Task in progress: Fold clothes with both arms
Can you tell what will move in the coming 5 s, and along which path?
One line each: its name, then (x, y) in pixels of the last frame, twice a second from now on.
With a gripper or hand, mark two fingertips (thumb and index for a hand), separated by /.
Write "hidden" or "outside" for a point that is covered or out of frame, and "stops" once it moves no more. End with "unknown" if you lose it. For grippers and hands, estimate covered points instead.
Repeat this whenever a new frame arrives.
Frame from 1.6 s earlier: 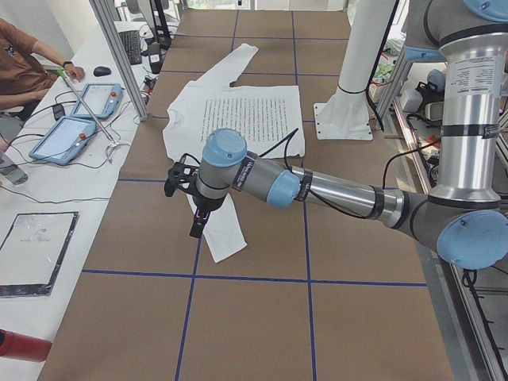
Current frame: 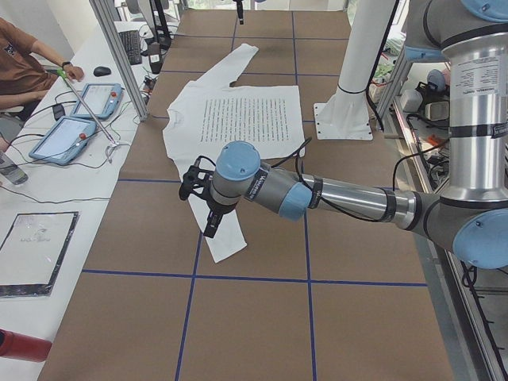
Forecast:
human hand with wristwatch: (72, 78)/(79, 80) (67, 72)/(73, 75) (62, 67)/(68, 71) (57, 62)/(63, 67) (57, 62)/(62, 68) (57, 63)/(61, 69) (58, 64)/(61, 71) (62, 64)/(64, 72) (75, 64)/(78, 69) (88, 64)/(93, 66) (95, 64)/(102, 64)
robot's left gripper: (209, 230)/(219, 204) (210, 227)/(221, 201) (210, 226)/(221, 200) (210, 224)/(221, 198) (210, 222)/(221, 197) stops
robot's right gripper: (243, 29)/(243, 22) (243, 39)/(243, 33) (245, 42)/(246, 36) (246, 45)/(247, 39) (246, 48)/(247, 42) (245, 48)/(246, 44) (245, 46)/(245, 46) (243, 41)/(243, 41) (239, 53)/(239, 52) (222, 82)/(222, 82) (213, 106)/(213, 106)

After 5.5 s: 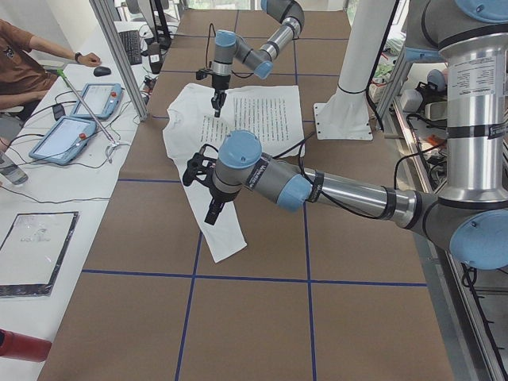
robot's left gripper: (211, 218)/(222, 193) (211, 215)/(223, 191) (213, 212)/(225, 188) (216, 218)/(224, 194) (215, 242)/(221, 219) (215, 260)/(220, 240) (218, 263)/(222, 246) (220, 260)/(223, 249) (216, 243)/(216, 242) (215, 198)/(215, 198) (227, 133)/(227, 132)
robot's right gripper: (219, 120)/(219, 119) (222, 125)/(223, 125) (221, 127)/(226, 125) (207, 104)/(218, 103) (201, 81)/(212, 80) (203, 78)/(212, 77) (204, 79)/(213, 77) (205, 80)/(214, 78) (208, 81)/(217, 79) (212, 76)/(220, 74) (216, 64)/(223, 62)

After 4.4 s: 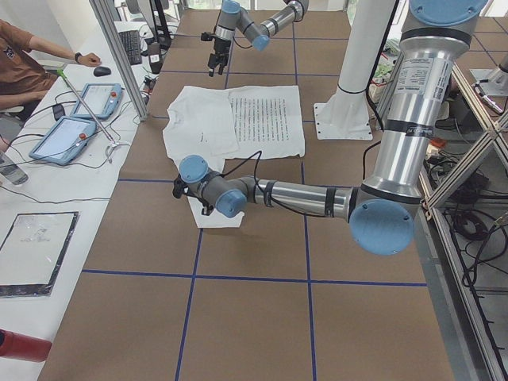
white long-sleeved shirt: (228, 135) (229, 130) (231, 124) stops
robot's left gripper: (215, 212)/(215, 211) (223, 148)/(223, 148) (236, 90)/(236, 89) (244, 72)/(244, 72) (243, 70)/(243, 69) (244, 70)/(242, 58) (243, 75)/(241, 59) (242, 85)/(242, 69) stops
robot's right gripper: (211, 78)/(220, 76) (215, 68)/(222, 66) (220, 52)/(226, 49) (227, 43)/(232, 41) (227, 44)/(232, 40) (227, 44)/(232, 41) (240, 57)/(246, 54) (272, 76)/(279, 73) (289, 85)/(296, 81) (292, 86)/(299, 82) (293, 88)/(300, 84)

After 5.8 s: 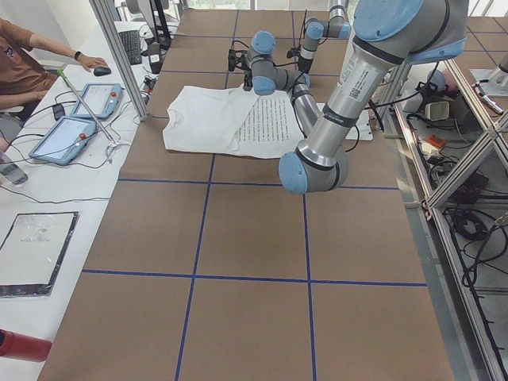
robot's left gripper: (245, 88)/(245, 71) (245, 90)/(245, 73) (253, 107)/(252, 91) (283, 142)/(279, 128) (296, 155)/(292, 143) (296, 157)/(294, 151) (297, 157)/(295, 152) (299, 156)/(298, 151) (302, 150)/(302, 149) (307, 138)/(307, 137) (311, 129)/(311, 129)
robot's right gripper: (295, 89)/(299, 87) (296, 88)/(297, 88) (296, 87)/(296, 87) (296, 86)/(297, 86) (297, 87)/(297, 87) (296, 87)/(296, 87) (295, 86)/(295, 86) (294, 85)/(294, 85) (293, 84)/(293, 84) (297, 78)/(298, 78) (304, 72)/(304, 72)

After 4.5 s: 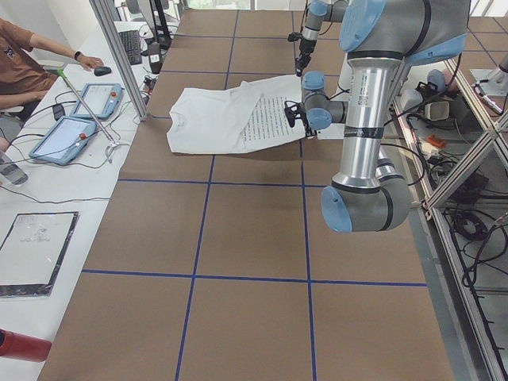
white long-sleeved shirt: (236, 117) (239, 116) (238, 116) (232, 117) (225, 117) (218, 118) (215, 119) (213, 120) stops
robot's left gripper: (307, 137)/(307, 137) (311, 129)/(311, 128) (294, 117)/(294, 117) (258, 115)/(258, 114) (233, 124)/(233, 124) (213, 137)/(213, 137) (199, 143)/(199, 143) (191, 146)/(191, 145) (189, 148)/(189, 148) (186, 151)/(186, 150) (171, 153)/(171, 150)
robot's right gripper: (298, 78)/(298, 78) (304, 71)/(304, 71) (289, 64)/(289, 64) (261, 65)/(261, 65) (236, 64)/(237, 64) (214, 67)/(215, 67) (199, 75)/(200, 75) (197, 77)/(198, 77) (195, 80)/(196, 80) (195, 81)/(195, 81) (191, 81)/(198, 79)

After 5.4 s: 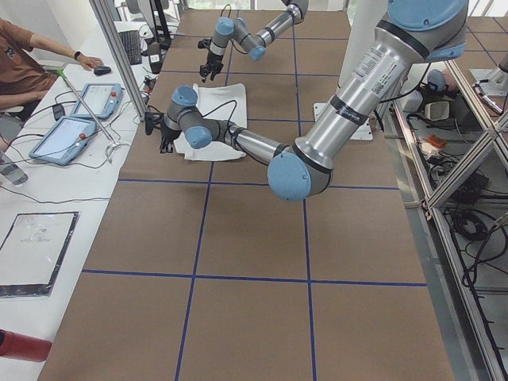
white long-sleeved shirt: (212, 123) (212, 123) (212, 123) (212, 123) (212, 123) (224, 119) (250, 111) (275, 102) stops
robot's left gripper: (163, 153)/(163, 149) (162, 150)/(162, 147) (162, 148)/(162, 145) (163, 150)/(163, 146) (163, 150)/(163, 147) (164, 150)/(163, 146) (184, 135)/(184, 132) (218, 118)/(217, 114) (244, 116)/(242, 111) (271, 129)/(267, 122) (280, 134)/(276, 128)
robot's right gripper: (202, 82)/(210, 80) (235, 85)/(243, 83) (243, 86)/(251, 84) (240, 88)/(248, 86) (241, 87)/(244, 86) (250, 79)/(250, 79) (288, 71)/(288, 71) (325, 70)/(326, 70) (317, 72)/(324, 62) (264, 68)/(275, 61) (249, 68)/(260, 62)

